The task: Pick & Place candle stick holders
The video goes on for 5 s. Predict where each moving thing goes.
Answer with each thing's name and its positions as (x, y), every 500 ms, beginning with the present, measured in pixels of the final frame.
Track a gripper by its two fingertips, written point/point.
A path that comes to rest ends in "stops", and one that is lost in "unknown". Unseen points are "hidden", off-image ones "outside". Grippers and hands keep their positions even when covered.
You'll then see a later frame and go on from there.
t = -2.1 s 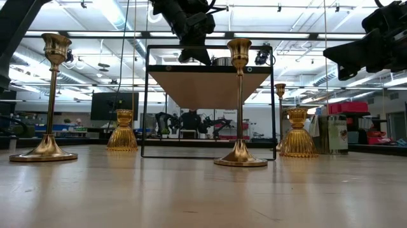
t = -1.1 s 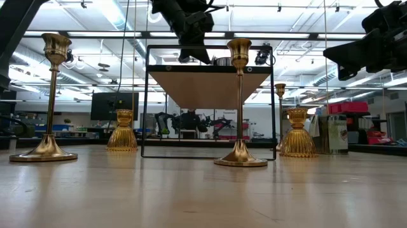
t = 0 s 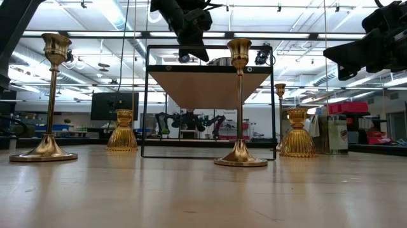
robot's left gripper: (208, 60)/(208, 60) (209, 58)/(209, 58) (209, 58)/(209, 58) (205, 57)/(205, 57) (198, 45)/(198, 45) (193, 47)/(193, 47) (188, 49)/(188, 49) (186, 50)/(186, 50) (183, 48)/(183, 48) (185, 48)/(185, 48) (188, 51)/(188, 51)

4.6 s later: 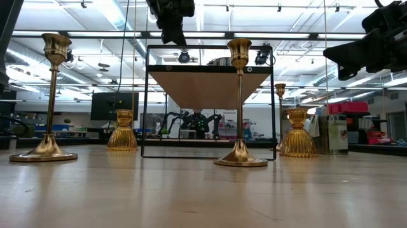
robot's left gripper: (186, 47)/(186, 47) (185, 50)/(185, 50) (153, 59)/(153, 58) (140, 65)/(140, 65) (153, 56)/(153, 56) (160, 51)/(160, 51) (152, 68)/(152, 67) (149, 75)/(149, 74) (149, 75)/(149, 74) (145, 81)/(145, 79) (141, 86)/(145, 79)

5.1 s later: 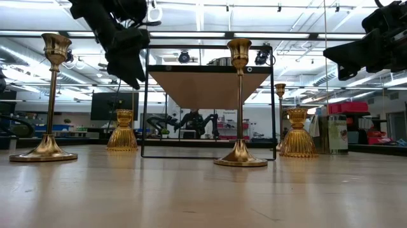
amber ribbed glass candle holder: (123, 132) (123, 132) (123, 132) (123, 132) (123, 132) (123, 132) (123, 132) (123, 132) (121, 131) (119, 129) (122, 118)
robot's left gripper: (139, 89)/(144, 81) (132, 106)/(140, 100) (125, 118)/(133, 114) (121, 121)/(128, 118) (121, 121)/(127, 118) (122, 120)/(126, 118) (122, 120)/(126, 118) (123, 120)/(126, 117) (121, 120)/(124, 117) (119, 116)/(123, 113) (122, 105)/(127, 102)

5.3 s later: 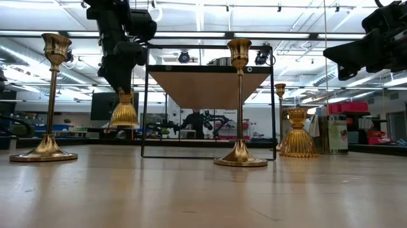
amber ribbed glass candle holder: (125, 110) (131, 91) (141, 70) (153, 55) (165, 39) (178, 33) (189, 29) (190, 29) (181, 38) (174, 46) (176, 47)
robot's left gripper: (124, 97)/(129, 93) (130, 80)/(135, 76) (138, 60)/(142, 55) (148, 40)/(152, 33) (159, 29)/(161, 20) (176, 23)/(177, 10) (182, 15)/(183, 2) (190, 26)/(193, 14) (179, 38)/(182, 26) (174, 37)/(175, 25) (173, 34)/(173, 22)

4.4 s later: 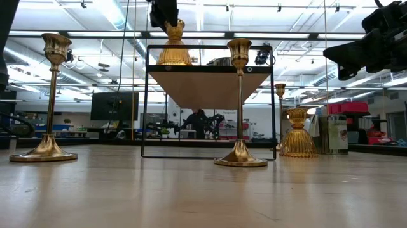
robot's left gripper: (174, 38)/(175, 26) (173, 34)/(174, 22) (174, 36)/(174, 25) (177, 40)/(178, 29) (178, 41)/(179, 30) (178, 42)/(179, 30) (178, 42)/(179, 30) (180, 41)/(181, 28) (184, 28)/(185, 10) (172, 25)/(173, 8) (146, 34)/(143, 19)

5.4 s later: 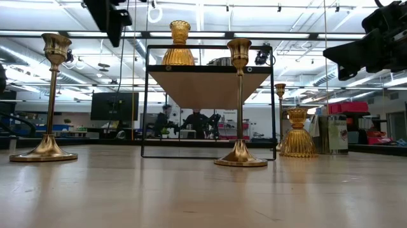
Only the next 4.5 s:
robot's left gripper: (117, 47)/(105, 33) (107, 42)/(89, 26) (93, 34)/(68, 12) (72, 25)/outside (33, 5)/outside outside outside outside outside outside

